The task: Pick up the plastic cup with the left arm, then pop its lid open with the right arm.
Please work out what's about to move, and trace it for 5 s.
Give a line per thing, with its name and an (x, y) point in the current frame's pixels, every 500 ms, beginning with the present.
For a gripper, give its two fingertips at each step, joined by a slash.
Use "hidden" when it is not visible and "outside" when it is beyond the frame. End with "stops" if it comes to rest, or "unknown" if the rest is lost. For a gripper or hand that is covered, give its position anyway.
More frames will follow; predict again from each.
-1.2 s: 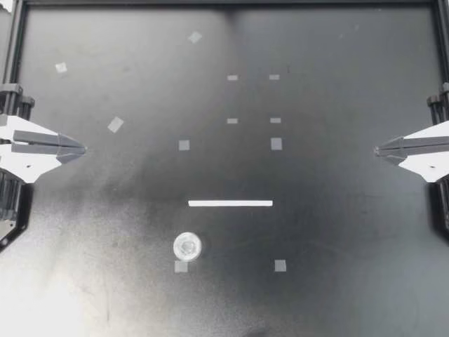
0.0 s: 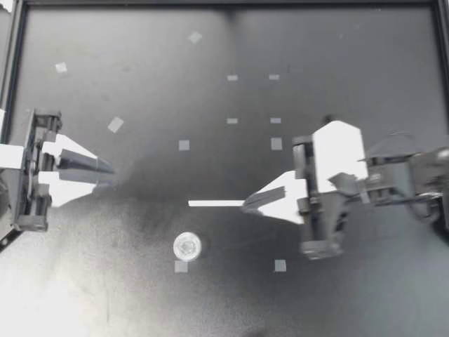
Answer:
clear plastic cup: (187, 246) (187, 246) (187, 246) (187, 246) (189, 249) (191, 251) (192, 242) (193, 230) (196, 210) (199, 189) (201, 182)
clear plastic lid: (187, 246) (187, 246) (187, 246) (187, 246) (193, 248) (199, 250) (199, 241) (199, 230) (200, 209) (201, 187) (188, 182)
robot's left gripper: (106, 159)/(104, 183) (128, 194)/(122, 229) (162, 221)/(158, 260) (166, 224)/(162, 262) (176, 226)/(173, 264) (184, 227)/(181, 265) (188, 241)/(187, 255) (191, 223)/(189, 240) (196, 172)/(198, 189) (198, 173)/(200, 190) (199, 177)/(201, 193)
robot's right gripper: (251, 210)/(251, 210) (217, 235)/(217, 235) (204, 254)/(204, 254) (198, 249)/(198, 249) (205, 248)/(205, 248) (206, 248)/(206, 248) (208, 248)/(208, 248) (246, 220)/(247, 218) (234, 206)/(232, 195) (228, 203)/(222, 190) (251, 171)/(236, 149)

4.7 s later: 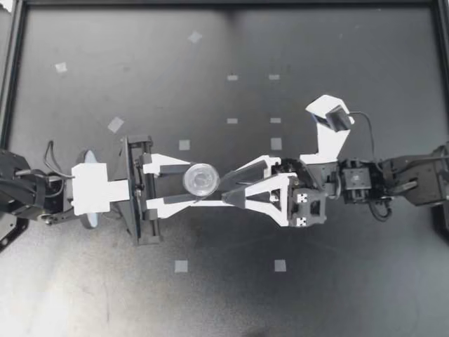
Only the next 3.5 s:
clear plastic lid: (201, 179) (179, 185) (170, 187) stops
robot's right gripper: (235, 205)/(225, 187) (256, 193)/(240, 157) (259, 208)/(249, 161) (259, 210)/(249, 162) (260, 216)/(248, 168) (257, 220)/(245, 172) stops

